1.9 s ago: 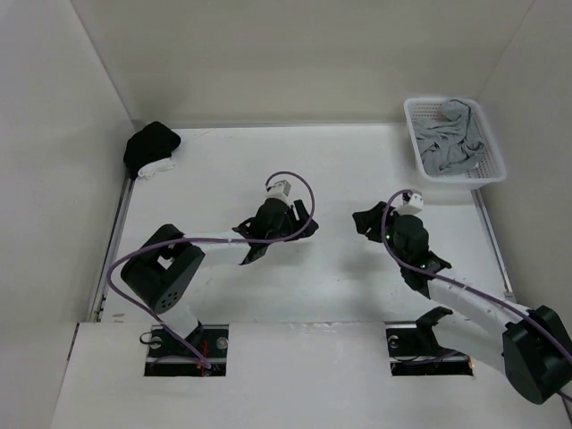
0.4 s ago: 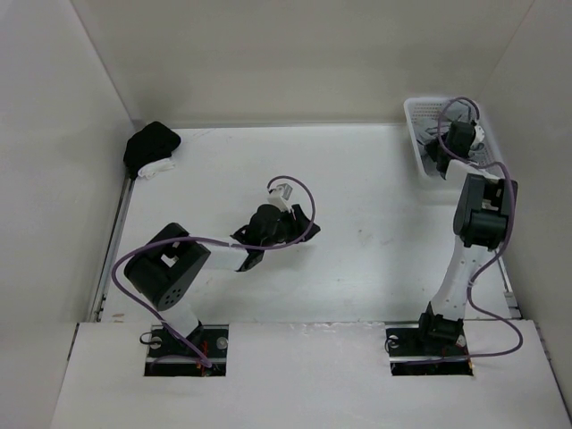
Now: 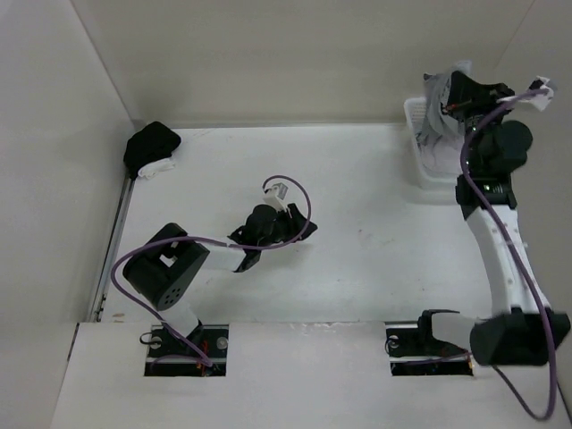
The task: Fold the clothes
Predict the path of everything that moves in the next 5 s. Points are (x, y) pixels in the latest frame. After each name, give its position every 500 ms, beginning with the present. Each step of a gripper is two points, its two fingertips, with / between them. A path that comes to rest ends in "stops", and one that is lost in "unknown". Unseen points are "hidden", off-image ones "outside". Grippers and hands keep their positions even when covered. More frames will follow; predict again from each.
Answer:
grey tank top: (442, 112) (387, 197) (316, 231) (315, 217) (315, 217) (315, 217) (302, 229) (289, 242) (290, 266) stops
robot's left gripper: (307, 226)/(315, 225) (261, 199)/(269, 195) (259, 223)/(270, 220) (261, 247)/(272, 245) (279, 255)/(291, 255) (286, 255)/(294, 254) (278, 245)/(280, 244) (248, 206)/(251, 205) (240, 262)/(248, 260) (235, 259)/(250, 256) (233, 264)/(248, 260)
robot's right gripper: (459, 72)/(459, 72) (433, 74)/(433, 74) (312, 134)/(312, 134) (332, 143)/(332, 143) (315, 273)/(321, 272) (312, 289)/(319, 287) (320, 262)/(320, 262) (347, 243)/(347, 243) (335, 287)/(335, 287) (343, 289)/(352, 291) (330, 257)/(344, 259)

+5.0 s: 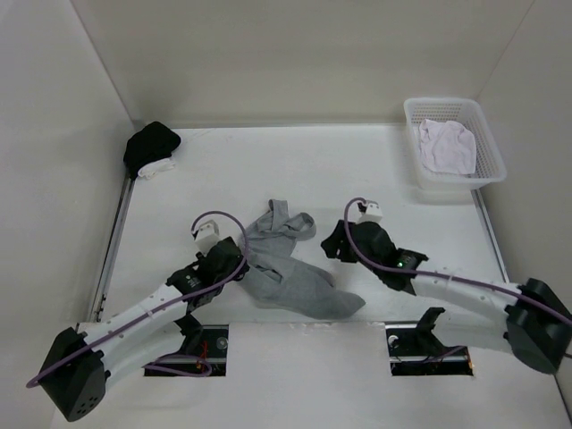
grey tank top: (290, 266) (291, 261) (301, 231) (304, 215) (303, 212) (303, 212) (303, 212) (300, 213) stops
robot's left gripper: (229, 265)/(244, 259) (238, 268)/(242, 266) (238, 249)/(241, 247) (223, 248)/(230, 243) (215, 251)/(223, 246) (214, 256)/(222, 250) (222, 254)/(225, 252) (216, 236)/(218, 235) (210, 237)/(212, 236) (213, 240)/(216, 238) (215, 239)/(218, 237)
robot's right gripper: (321, 243)/(335, 245) (296, 224)/(300, 224) (318, 153)/(318, 153) (327, 165)/(336, 169) (346, 228)/(347, 229) (352, 239)/(354, 240) (351, 238)/(356, 239) (359, 252)/(368, 256) (360, 264)/(368, 268) (359, 268)/(364, 270) (360, 263)/(360, 263)

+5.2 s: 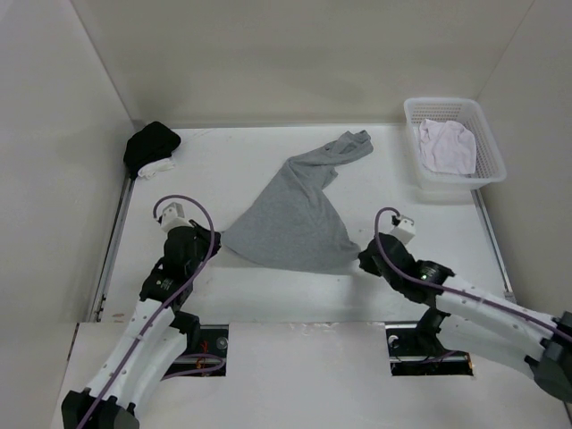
grey tank top: (297, 214) (304, 171) (295, 202) (289, 138) (280, 100) (271, 174) (269, 213) (269, 217) (275, 190) stops
robot's left gripper: (216, 234)/(218, 233) (129, 126)/(130, 124) (144, 92)/(146, 90) (183, 77)/(185, 75) (129, 43)/(131, 40) (171, 204)/(174, 202) (189, 231)/(191, 229) (196, 166)/(197, 164) (204, 146)/(210, 138) (199, 218)/(205, 210) (201, 225)/(204, 219)
robot's right gripper: (360, 254)/(360, 254) (478, 117)/(478, 117) (443, 65)/(443, 65) (374, 32)/(374, 32) (430, 21)/(430, 21) (353, 226)/(353, 226) (337, 269)/(337, 269) (343, 166)/(343, 166) (345, 143)/(351, 147) (340, 206)/(340, 206) (341, 231)/(349, 235)

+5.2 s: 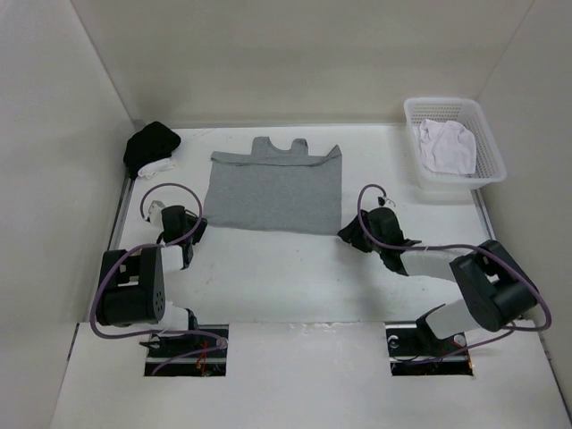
grey tank top: (275, 190) (275, 190) (275, 191) (274, 223) (274, 254) (281, 228) (283, 206) (285, 219) (283, 225) (284, 225) (290, 228)
robot's left gripper: (201, 224)/(204, 219) (202, 221)/(203, 219) (198, 209)/(199, 207) (170, 180)/(171, 179) (186, 188)/(188, 186) (210, 175)/(212, 173) (211, 181)/(212, 179) (205, 211)/(206, 210) (198, 233)/(201, 228) (253, 231)/(258, 228) (276, 228)/(282, 226)
robot's right gripper: (339, 233)/(347, 237) (339, 229)/(339, 229) (343, 228)/(343, 228) (384, 211)/(384, 211) (370, 189)/(370, 189) (350, 168)/(350, 168) (358, 179)/(358, 179) (364, 213)/(364, 213) (360, 240)/(366, 244) (349, 228)/(353, 231) (363, 224)/(363, 224)

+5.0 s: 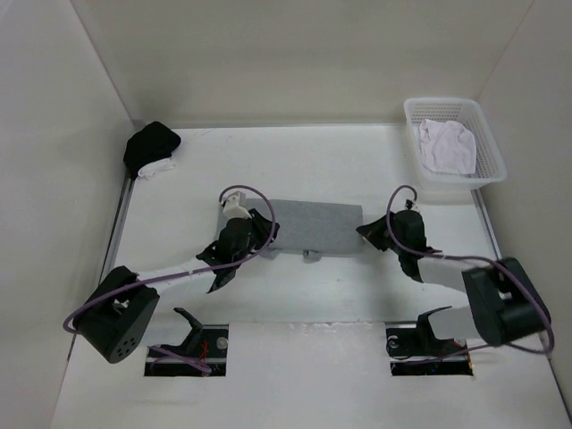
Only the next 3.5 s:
grey tank top: (290, 228) (312, 227) (303, 225) (298, 224) stops
robot's left gripper: (273, 226)/(278, 224) (280, 225)/(285, 224) (247, 217)/(252, 214) (250, 223)/(255, 220) (252, 221)/(260, 218) (212, 229)/(226, 219) (216, 233)/(230, 224) unknown
robot's right gripper: (359, 228)/(359, 228) (364, 204)/(364, 204) (288, 202)/(288, 202) (283, 222)/(283, 222) (340, 236)/(342, 236) (369, 227)/(381, 233) (367, 230)/(379, 236) unknown

